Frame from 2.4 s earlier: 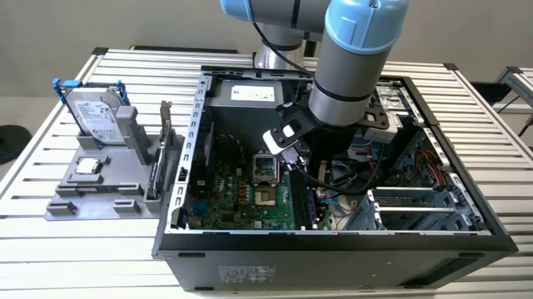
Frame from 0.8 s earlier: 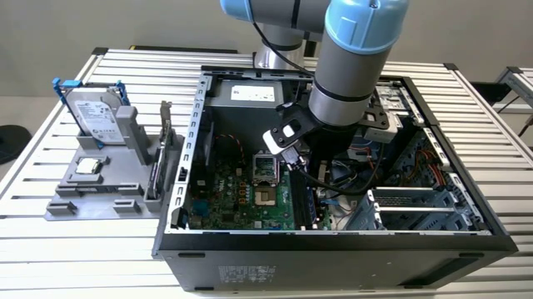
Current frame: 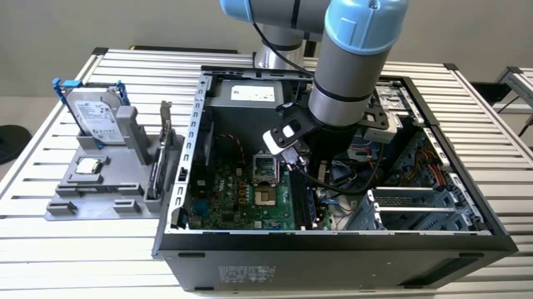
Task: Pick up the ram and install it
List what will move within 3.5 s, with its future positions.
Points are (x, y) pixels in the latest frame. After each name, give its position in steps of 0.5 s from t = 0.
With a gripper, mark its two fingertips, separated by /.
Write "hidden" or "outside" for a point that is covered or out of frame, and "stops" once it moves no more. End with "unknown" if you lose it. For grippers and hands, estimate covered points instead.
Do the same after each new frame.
gripper: (311, 186)/(311, 186) (311, 185)/(311, 185) (311, 185)/(311, 185) (311, 185)/(311, 185) (311, 185)/(311, 185) (312, 181)/(312, 181) (315, 174)/(315, 174) (316, 169)/(316, 169)

